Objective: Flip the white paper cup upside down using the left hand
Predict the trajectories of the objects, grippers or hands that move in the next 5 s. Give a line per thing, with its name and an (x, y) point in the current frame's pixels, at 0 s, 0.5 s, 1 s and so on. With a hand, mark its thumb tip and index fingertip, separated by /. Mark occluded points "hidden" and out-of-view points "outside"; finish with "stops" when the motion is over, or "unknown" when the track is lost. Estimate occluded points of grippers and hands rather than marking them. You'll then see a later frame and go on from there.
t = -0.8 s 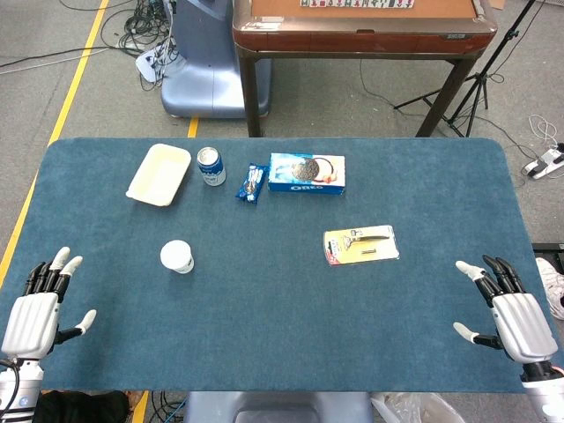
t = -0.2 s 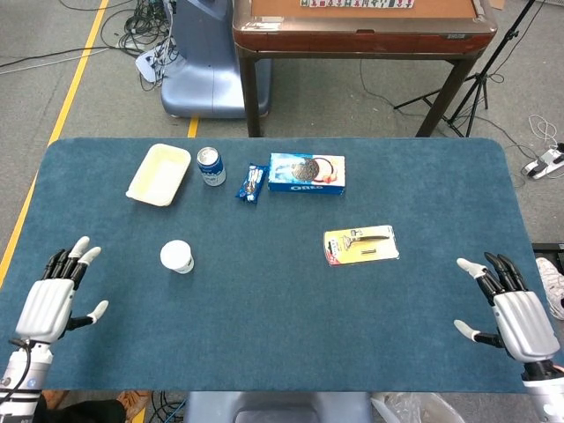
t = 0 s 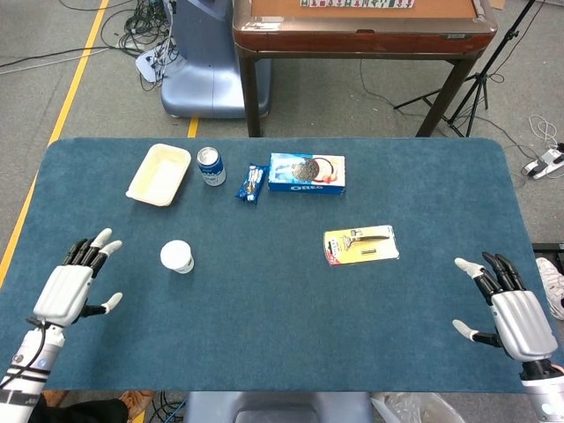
white paper cup: (178, 257) (178, 257) (178, 257) (178, 257) (177, 258) (183, 255) (198, 255) (204, 258) (192, 261) stops
left robot hand: (120, 295)/(120, 243) (149, 276)/(160, 230) (162, 276)/(175, 232) (170, 273)/(181, 233) (172, 272)/(182, 238) (178, 268)/(186, 239) (192, 267)/(199, 239) (194, 270)/(202, 236) (181, 272)/(193, 229) (190, 272)/(204, 241) (198, 277)/(211, 245)
right robot hand: (455, 323)/(457, 261) (457, 323)/(460, 261) (463, 324)/(466, 263) (466, 326)/(471, 264) (469, 327)/(474, 265) (471, 327)/(477, 266) (472, 328)/(479, 266) (471, 329)/(479, 266) (470, 330)/(477, 267) (473, 330)/(482, 268) (478, 330)/(486, 269)

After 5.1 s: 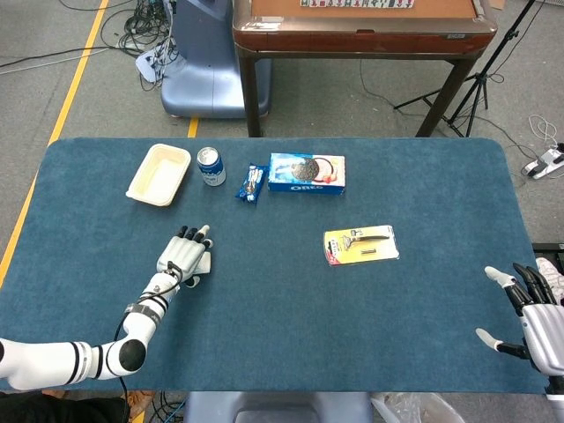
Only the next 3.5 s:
white paper cup: (192, 262) (192, 265) (191, 265) (197, 257) (213, 251) (211, 256) stops
left robot hand: (198, 278)/(211, 246) (199, 285)/(209, 254) (197, 279)/(207, 253) (203, 270)/(210, 245) (218, 260)/(222, 235) (214, 262)/(218, 236) (204, 265)/(204, 219) (158, 270)/(154, 220)

